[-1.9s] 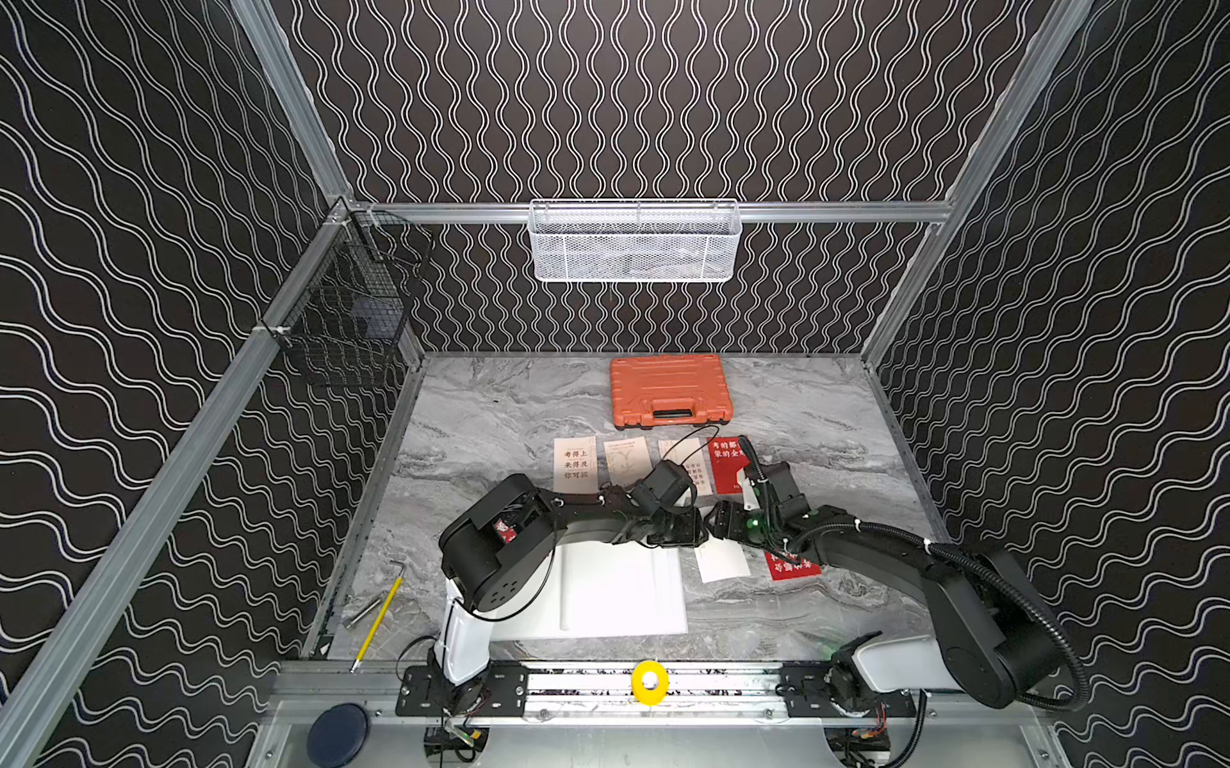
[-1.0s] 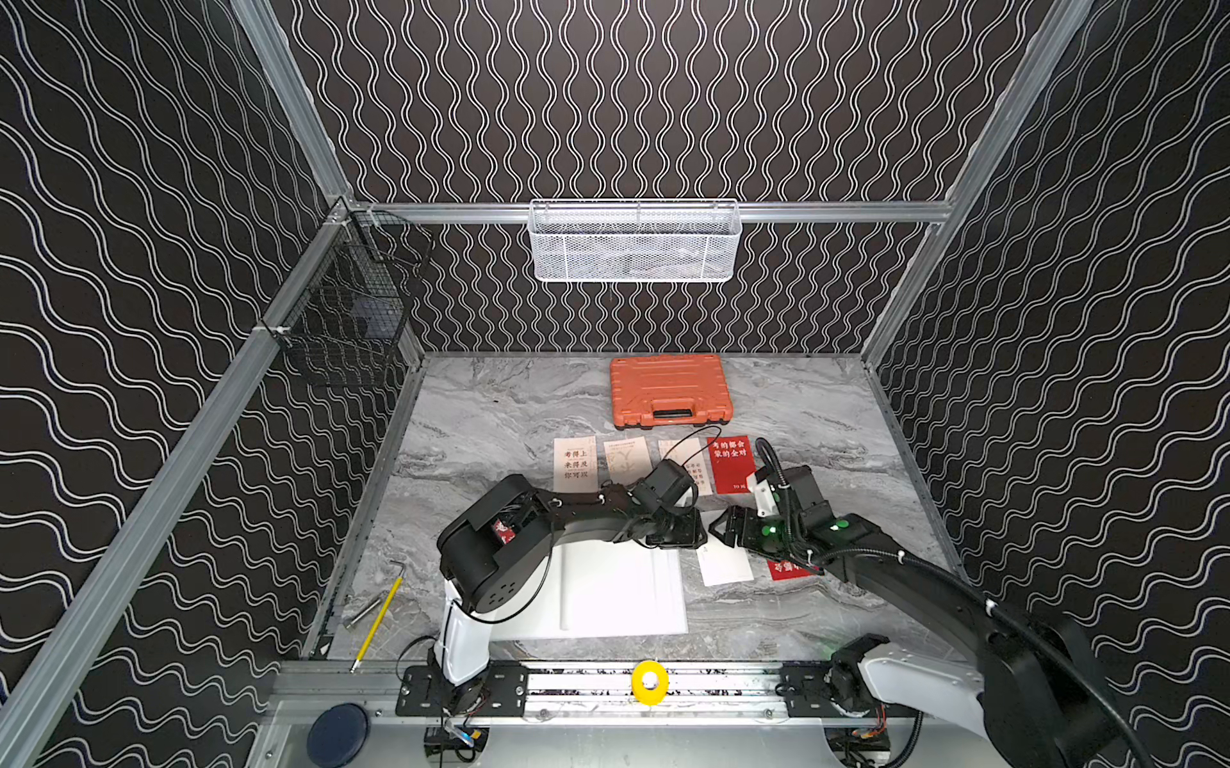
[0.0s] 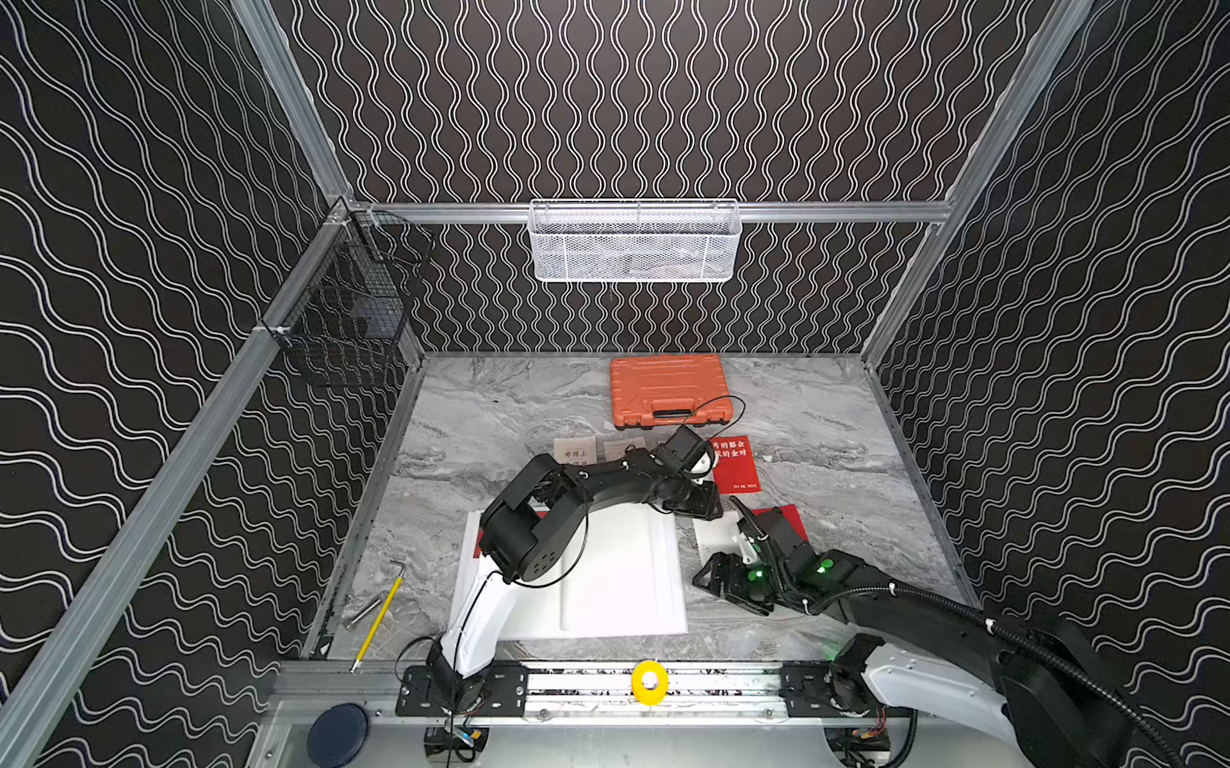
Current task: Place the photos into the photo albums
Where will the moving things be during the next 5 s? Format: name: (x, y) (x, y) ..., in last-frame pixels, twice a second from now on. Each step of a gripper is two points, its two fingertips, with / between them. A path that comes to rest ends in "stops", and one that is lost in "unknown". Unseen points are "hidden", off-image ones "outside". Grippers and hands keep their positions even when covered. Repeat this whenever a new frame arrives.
robot's left gripper: (707, 512)/(721, 514) (693, 519)/(707, 521) (682, 519)/(698, 521) (684, 516)/(699, 518) (690, 519)/(705, 521) (689, 520)/(704, 522) (686, 511)/(701, 512) (686, 509)/(701, 510) (692, 517)/(708, 518) stops
robot's right gripper: (696, 583)/(726, 597) (713, 563)/(745, 581) (725, 554)/(757, 571) (717, 554)/(745, 573) (722, 543)/(746, 565) (730, 551)/(753, 576) (718, 580)/(742, 608) (714, 568)/(734, 597) (724, 550)/(743, 581) (727, 549)/(746, 578) (728, 536)/(744, 563)

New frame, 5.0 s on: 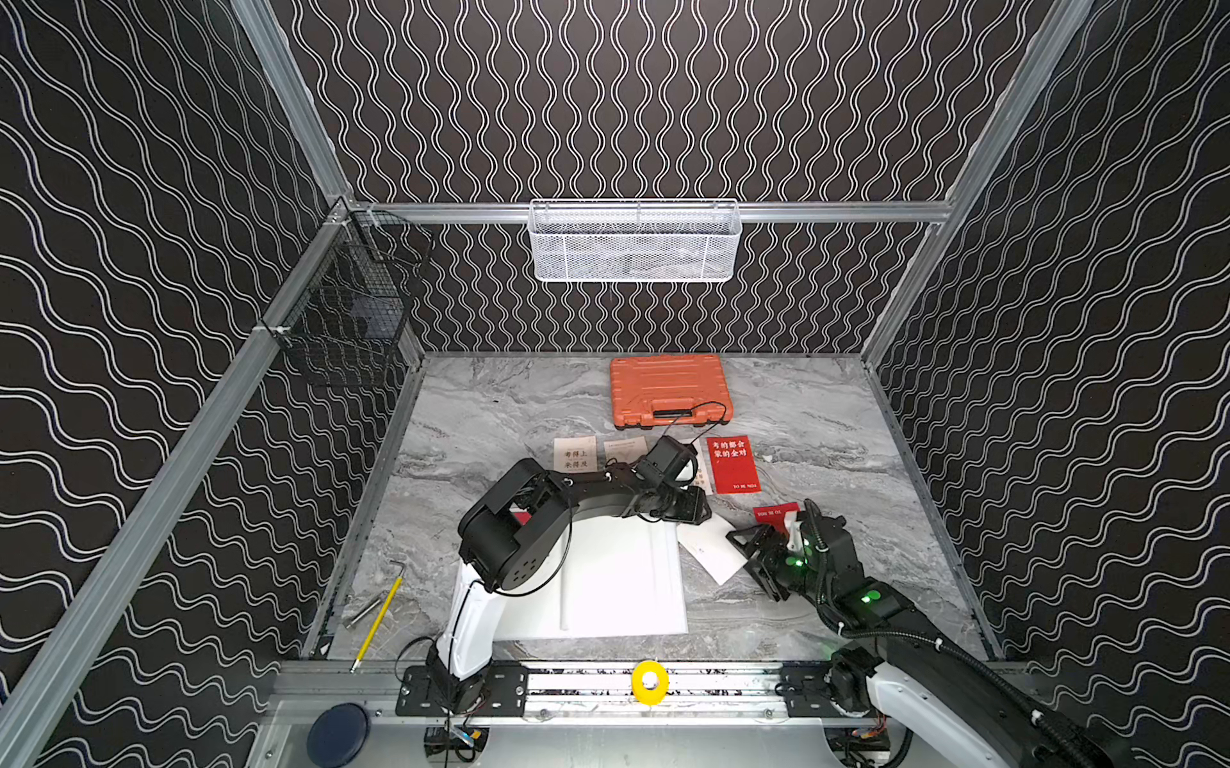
white photo card: (717, 547) (719, 547) (720, 549) (731, 531) (711, 520) (690, 527) (647, 540) (612, 550) (590, 563) (589, 573) (587, 583)
robot's left gripper: (695, 516)/(710, 518) (699, 523)/(713, 524) (696, 521)/(712, 522) (684, 493)/(704, 492) (658, 504)/(682, 497) (647, 501)/(669, 495) (561, 524)/(590, 515) (496, 545)/(526, 524) (471, 547)/(495, 521) stops
robot's right gripper: (728, 536)/(744, 563) (725, 524)/(738, 546) (732, 550)/(732, 550) (743, 529)/(744, 529) (726, 515)/(726, 515) (704, 522)/(704, 523) (667, 538)/(667, 538) (617, 548)/(618, 548) (595, 559)/(595, 560) (595, 567)/(596, 567) (601, 577)/(601, 577)

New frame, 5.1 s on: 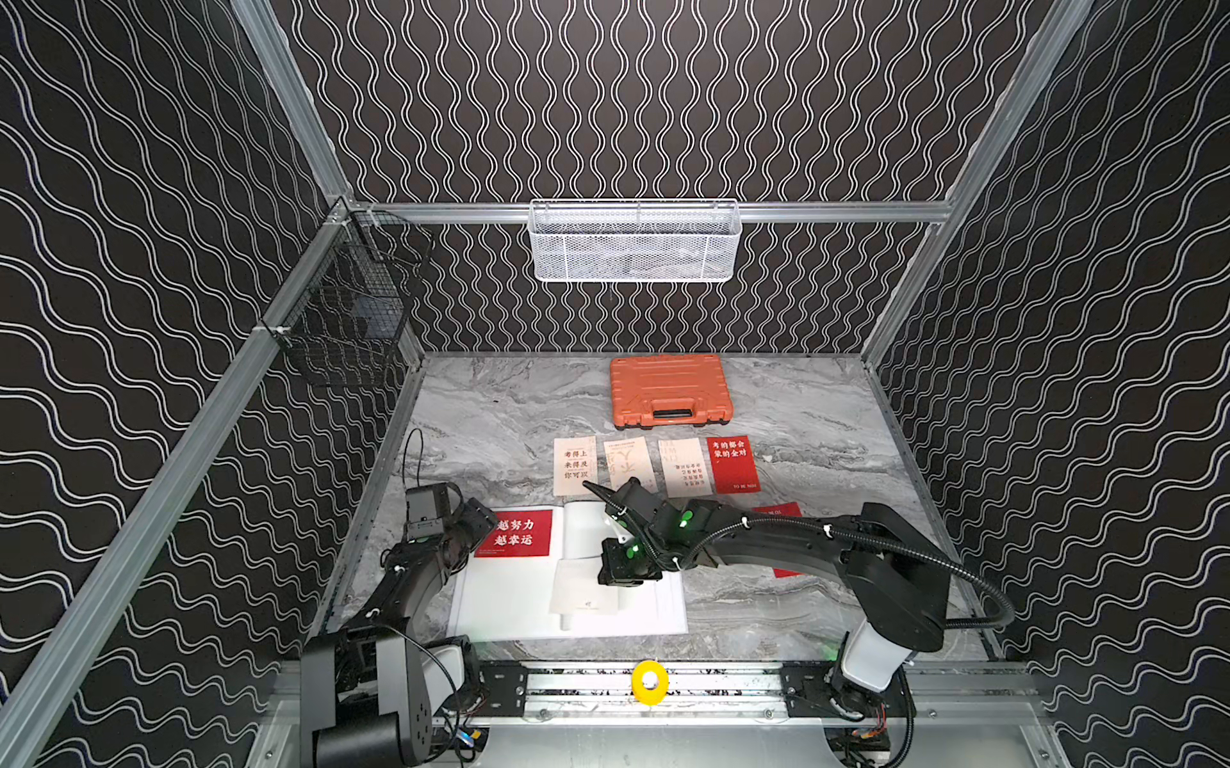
white photo card: (586, 586) (573, 597) (550, 597) (553, 597) (552, 597) (538, 597) (520, 597) (509, 597) stops
robot's left gripper: (470, 538)/(493, 513) (471, 537)/(493, 512) (471, 540)/(494, 515) (472, 540)/(494, 516) (472, 541)/(494, 517) (472, 541)/(494, 517) (472, 541)/(494, 517) (472, 543)/(494, 519) (471, 531)/(494, 507) (508, 506)/(536, 491) (596, 524)/(621, 521)
robot's right gripper: (599, 580)/(601, 580) (587, 589)/(588, 589) (564, 583)/(579, 583) (580, 583)/(598, 582) (583, 586)/(603, 585) (560, 585)/(579, 584) (538, 590)/(556, 588) (528, 598)/(549, 596) (554, 587)/(581, 583) (605, 546)/(630, 545) (648, 540)/(669, 541)

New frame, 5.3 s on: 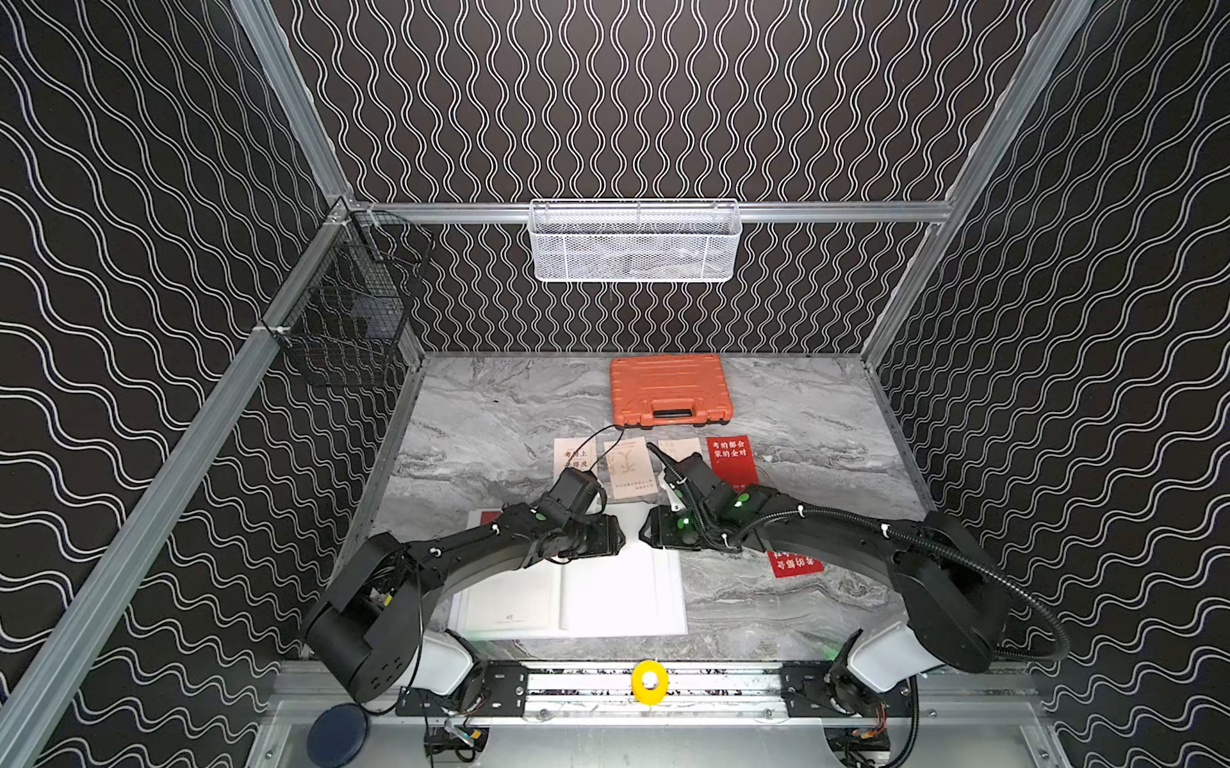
translucent album page: (619, 568) (613, 567) (609, 565) (607, 564) (604, 563) (599, 561) (589, 560) (574, 559) (550, 559) (524, 562) (514, 566)
robot's left gripper: (600, 544)/(624, 541) (584, 548)/(609, 546) (575, 548)/(601, 545) (574, 549)/(600, 545) (573, 550)/(599, 546) (574, 547)/(599, 545) (573, 541)/(598, 538) (531, 496)/(558, 488) (486, 459)/(512, 446) (487, 467)/(512, 454) (504, 469)/(529, 457)
robot's right gripper: (640, 536)/(661, 538) (627, 533)/(647, 535) (621, 538)/(640, 541) (620, 540)/(638, 543) (616, 540)/(635, 543) (611, 545)/(621, 547) (615, 542)/(624, 543) (584, 548)/(589, 548) (516, 535)/(521, 535) (502, 533)/(520, 537) (560, 505)/(581, 508)

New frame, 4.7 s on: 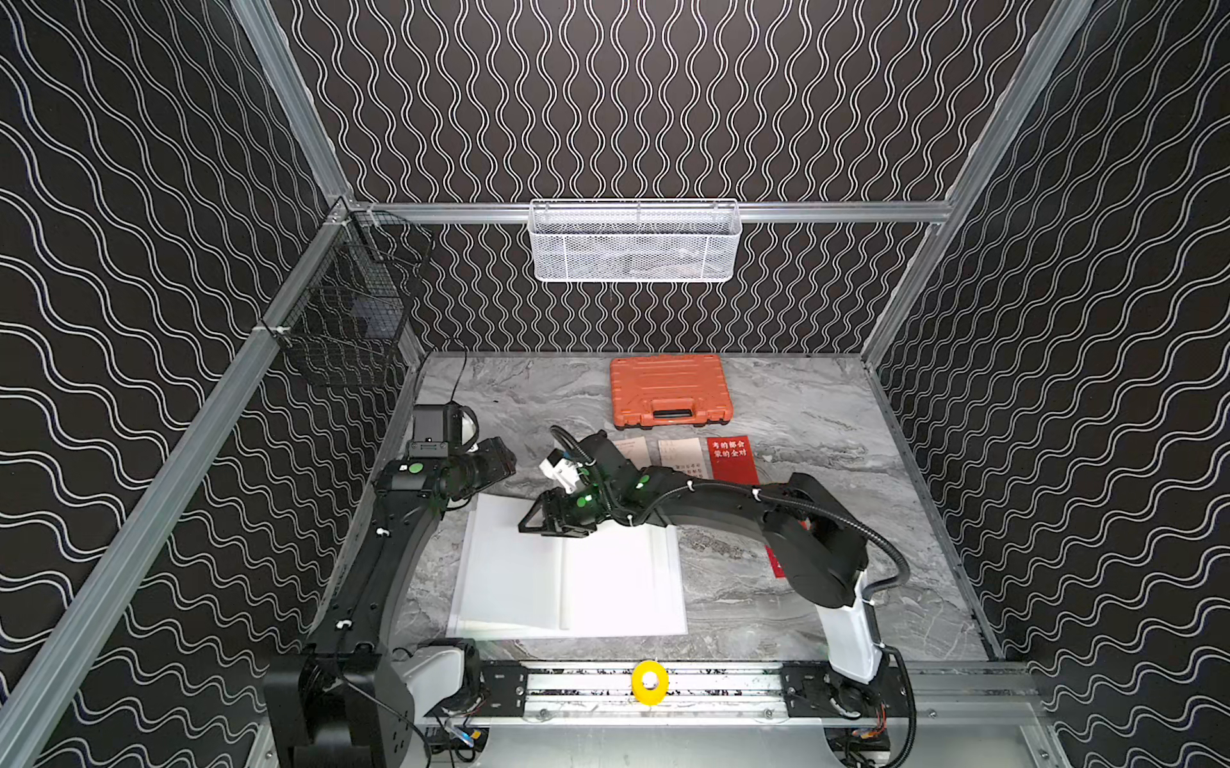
robot's left gripper: (489, 470)/(514, 457) (519, 470)/(544, 459) (544, 464)/(560, 457) (549, 471)/(563, 464) (555, 467)/(569, 460) stops
robot's right gripper: (521, 528)/(541, 532) (570, 483)/(591, 486) (589, 455)/(608, 457) (593, 465)/(605, 467) (591, 472)/(603, 474) (589, 469)/(601, 472) (586, 456)/(596, 462) (584, 459)/(592, 465) (578, 453)/(586, 462) (577, 452)/(585, 460) (587, 464)/(592, 467)

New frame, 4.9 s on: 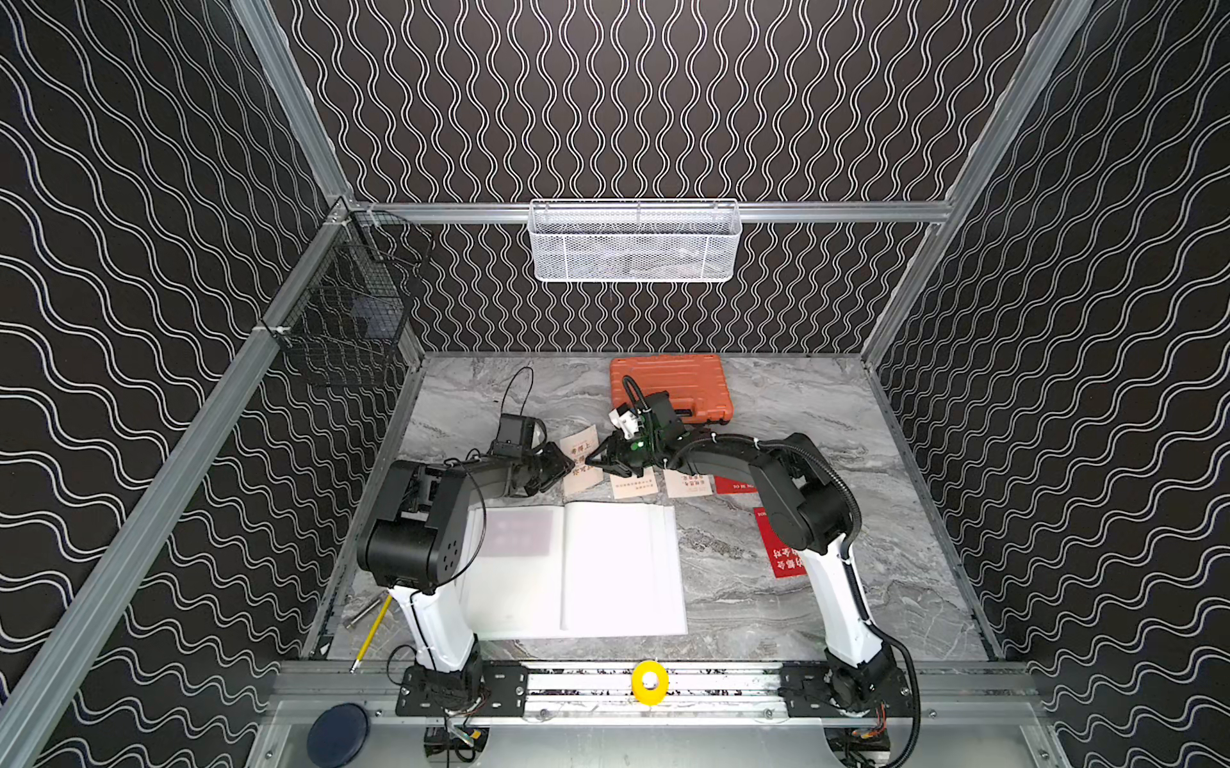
beige photo card with text: (578, 461) (582, 458) (599, 452) (616, 487) (619, 497) (619, 499) (615, 494) (608, 482) (602, 470) stops
robot's left gripper: (562, 473)/(573, 464) (561, 476)/(573, 467) (554, 450)/(576, 435) (575, 462)/(598, 449) (605, 492)/(620, 485) (615, 490)/(620, 487) (617, 488)/(617, 488) (596, 471)/(597, 471) (590, 459)/(590, 459) stops
robot's right gripper: (586, 461)/(592, 465) (589, 464)/(589, 464) (609, 452)/(609, 452) (636, 507)/(636, 507) (636, 513)/(636, 513) (634, 514)/(634, 514) (634, 512)/(635, 515) (645, 501)/(648, 508) (627, 494)/(632, 503) (617, 475)/(620, 484) (614, 464)/(614, 465)

